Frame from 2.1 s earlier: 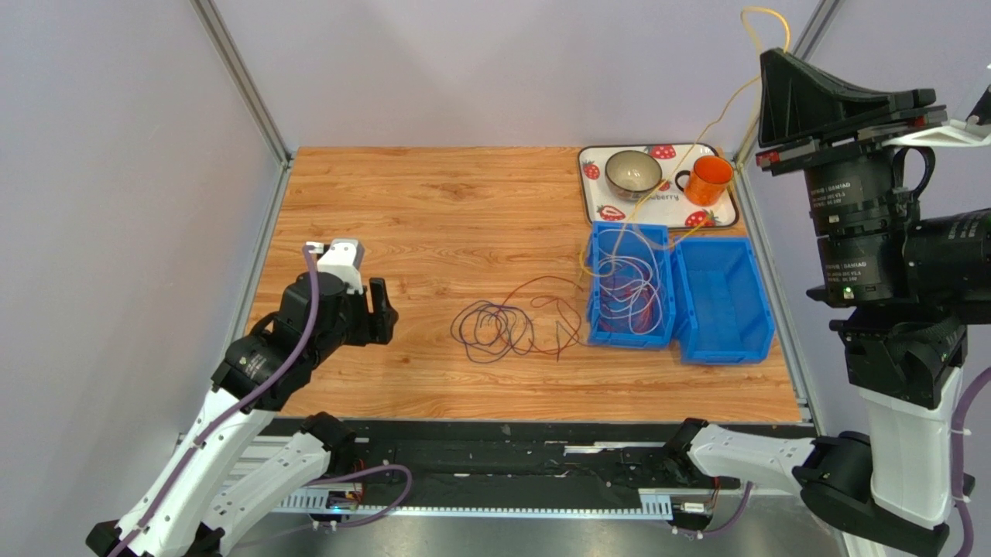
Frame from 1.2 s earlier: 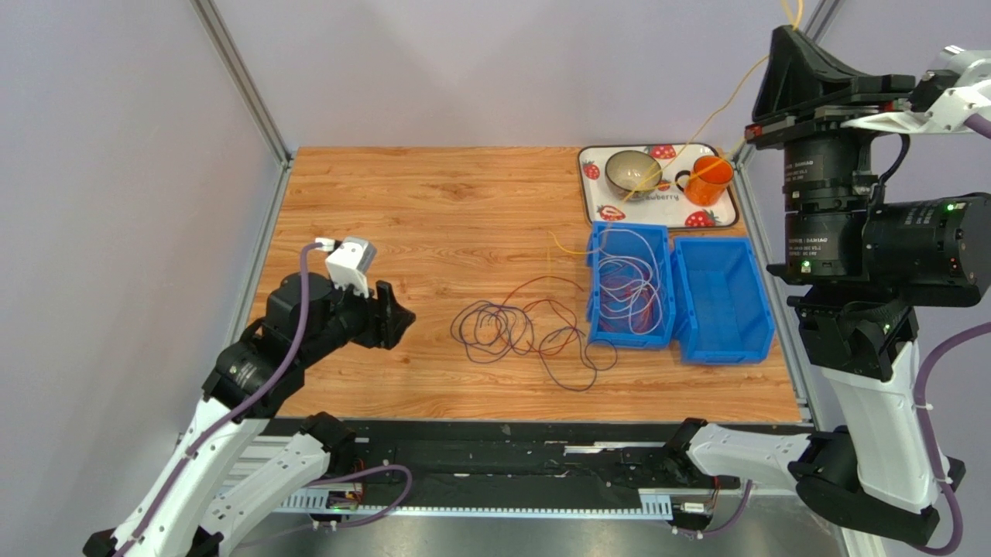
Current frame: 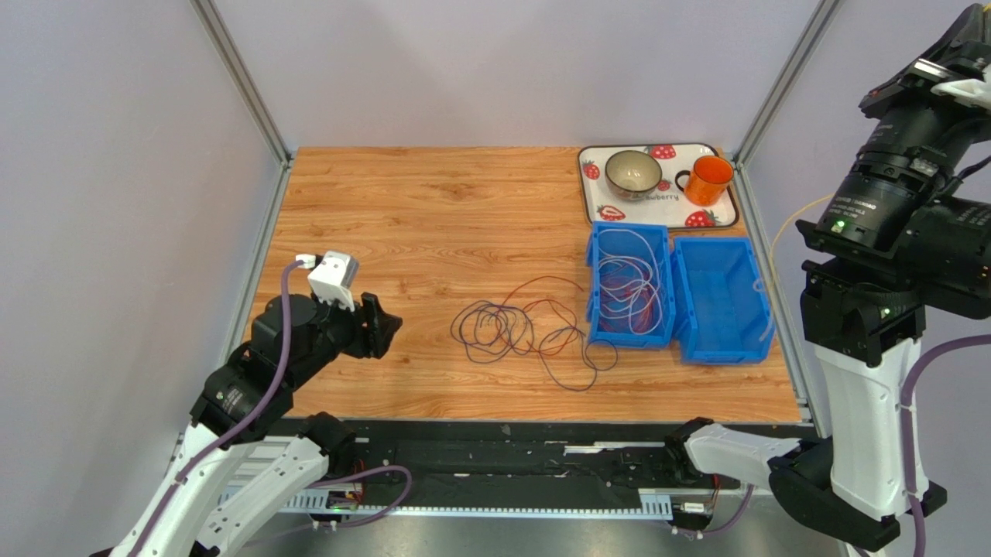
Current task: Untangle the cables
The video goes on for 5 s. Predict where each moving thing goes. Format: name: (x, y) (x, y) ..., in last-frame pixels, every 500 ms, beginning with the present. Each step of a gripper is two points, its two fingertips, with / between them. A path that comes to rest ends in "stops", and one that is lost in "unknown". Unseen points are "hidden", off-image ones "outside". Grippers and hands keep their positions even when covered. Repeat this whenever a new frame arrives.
yellow cable: (836, 186) (789, 200) (748, 227) (725, 259) (718, 280) (714, 284) (712, 289) stops
robot's left gripper: (373, 311)/(401, 319) (374, 313)/(402, 321) (373, 314)/(402, 322) (373, 314)/(402, 322) (374, 314)/(402, 322) (374, 314)/(402, 322) (374, 315)/(402, 323) (373, 315)/(402, 323) (373, 315)/(402, 323) (387, 317)/(413, 325) (442, 316)/(464, 321)
robot's right gripper: (975, 8)/(975, 8) (923, 54)/(923, 54) (886, 97)/(886, 97) (824, 159)/(824, 159) (784, 198)/(784, 198) (759, 218)/(759, 218) (727, 244)/(727, 244) (714, 269)/(714, 269) (709, 242)/(732, 257) (698, 225)/(723, 240) (600, 263)/(625, 268)

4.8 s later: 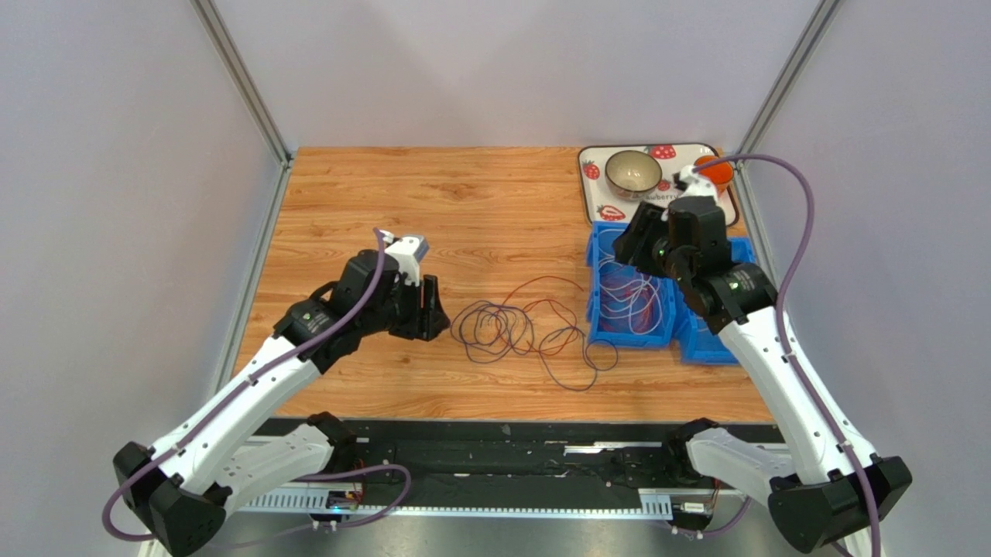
red cable: (542, 322) (542, 322) (542, 322) (542, 322) (544, 309) (548, 212) (496, 215) (456, 324) (427, 362) (416, 368) (415, 368)
dark blue cable: (531, 337) (531, 337) (531, 337) (531, 337) (530, 335) (515, 319) (508, 324) stops
robot's left gripper: (427, 318)/(448, 322) (488, 294)/(509, 301) (520, 297)/(539, 305) (528, 303)/(538, 308) (534, 279)/(534, 279) (523, 156)/(523, 156) (462, 151)/(462, 151) (457, 288)/(457, 288) (408, 335)/(408, 335) (385, 349)/(385, 349) (366, 354)/(399, 343)
robot's right gripper: (618, 243)/(642, 251) (606, 278)/(632, 283) (621, 282)/(651, 286) (622, 284)/(652, 287) (622, 284)/(653, 287) (620, 285)/(649, 289) (612, 287)/(640, 291) (583, 292)/(607, 292) (531, 323)/(554, 319) (498, 344)/(522, 336) (478, 344)/(501, 336)

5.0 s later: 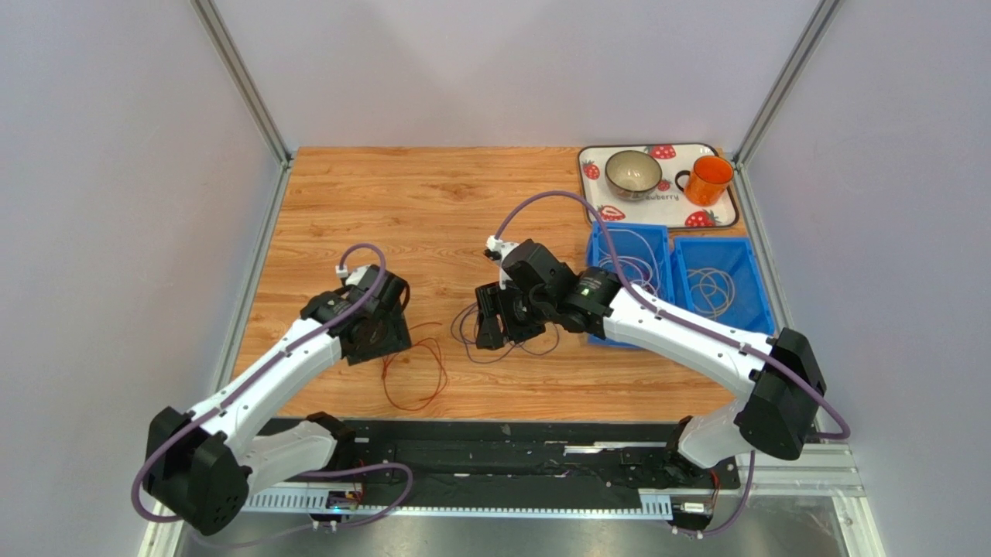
red cable: (415, 368) (415, 368) (415, 368) (415, 368) (415, 368) (415, 368) (415, 368) (416, 373) (427, 342) (480, 271) (567, 191)
robot's left gripper: (367, 356)/(400, 346) (339, 316)/(375, 309) (330, 317)/(364, 312) stops
robot's right gripper: (478, 344)/(502, 336) (441, 349)/(468, 341) (420, 347)/(446, 329) (420, 337)/(442, 315) (433, 357)/(453, 342) (437, 376)/(457, 365) (438, 374)/(450, 368) (445, 372)/(445, 372) (459, 338)/(459, 338) (501, 243)/(501, 243) (623, 167)/(623, 167)

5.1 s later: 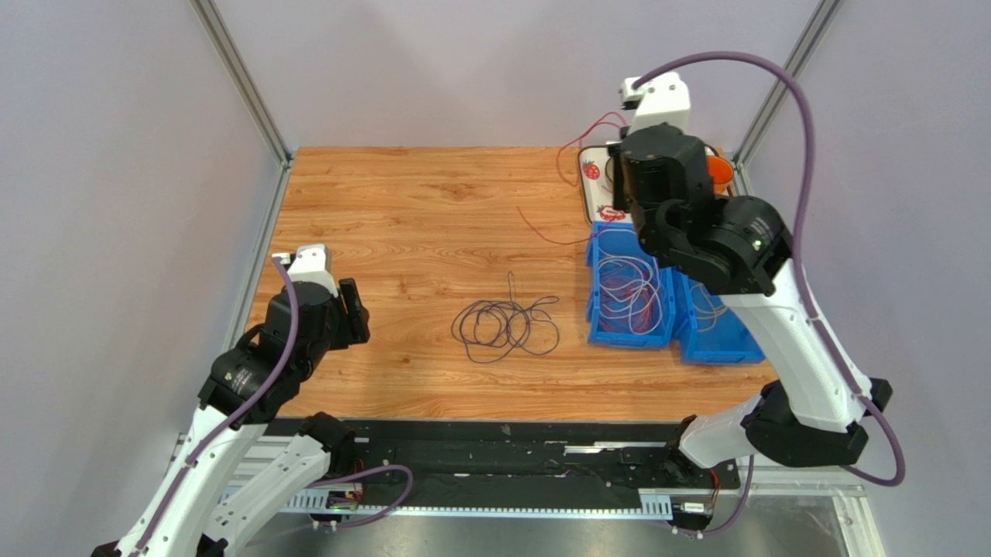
red cable: (576, 183) (664, 176) (719, 186) (725, 213) (715, 264) (711, 288) (711, 294) stops
robot's left gripper: (335, 316)/(366, 312) (339, 314)/(370, 312) (340, 315)/(371, 312) (342, 315)/(373, 313) (345, 315)/(376, 314) (346, 314)/(376, 313) (347, 314)/(377, 313) (347, 315)/(377, 313) (355, 316)/(385, 316) (408, 330)/(426, 330) (427, 332)/(445, 333)
robot's right gripper: (633, 164)/(633, 164) (729, 161)/(729, 161) (785, 166)/(785, 166) (803, 187)/(803, 187) (774, 250)/(774, 250) (746, 276)/(746, 276) (726, 273)/(744, 282) (718, 251)/(750, 267) (649, 240)/(680, 250) (557, 296)/(585, 294) (517, 330)/(538, 324)

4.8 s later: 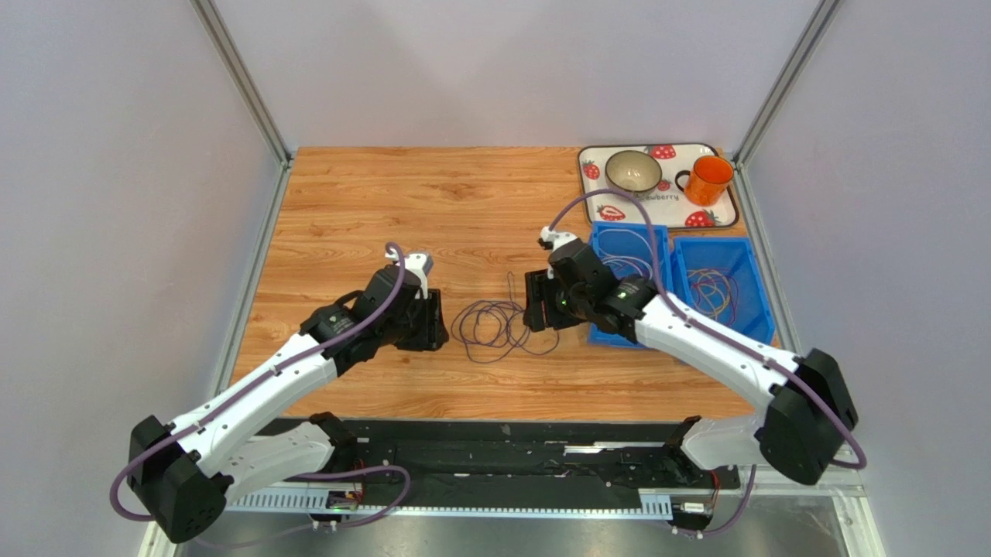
dark blue cable: (508, 325) (508, 325) (508, 325) (506, 319) (534, 292) (578, 300) (641, 247) (725, 229) (763, 246) (752, 265) (730, 282)
robot's left gripper: (428, 335)/(446, 336) (425, 330)/(443, 331) (424, 332)/(442, 333) (425, 334)/(443, 334) (450, 337)/(467, 339) (486, 330)/(503, 333) (490, 331)/(505, 334) (485, 339)/(498, 342) stops
robot's right gripper: (526, 320)/(550, 315) (508, 342)/(525, 337) (504, 344)/(511, 342) (502, 317)/(502, 317) (559, 235)/(559, 235) (568, 259)/(568, 259) (614, 217)/(614, 217) (733, 164)/(733, 164) (802, 162)/(802, 162) (793, 196)/(793, 196) (744, 224)/(744, 224)

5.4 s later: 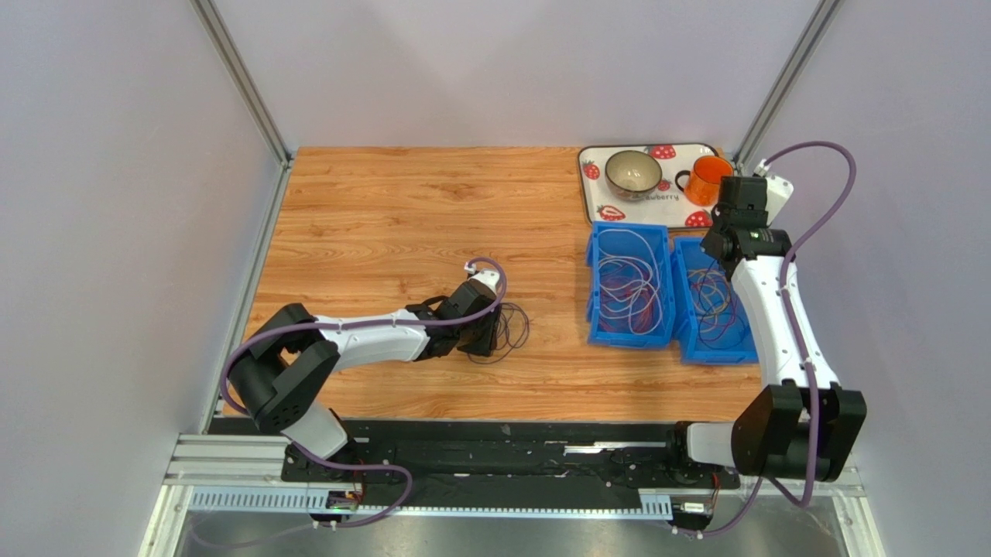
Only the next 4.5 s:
dark purple cable: (494, 331) (494, 331) (494, 331) (494, 331) (494, 331) (487, 336) (494, 325) (493, 318) (483, 316) (475, 312)
robot's left gripper: (484, 341)/(495, 344) (485, 340)/(496, 343) (485, 341)/(496, 343) (484, 341)/(496, 344) (494, 334)/(501, 336) (491, 335)/(491, 335) (493, 287)/(493, 287) (478, 299)/(478, 299) (457, 286)/(457, 286) (455, 274)/(455, 274)
robot's right gripper: (724, 248)/(724, 248) (701, 255)/(701, 255) (690, 254)/(714, 267) (672, 240)/(697, 252) (628, 265)/(653, 273) (623, 274)/(646, 282) (573, 291)/(595, 294) (533, 314)/(554, 315) (494, 323)/(514, 321) (488, 338)/(509, 332)

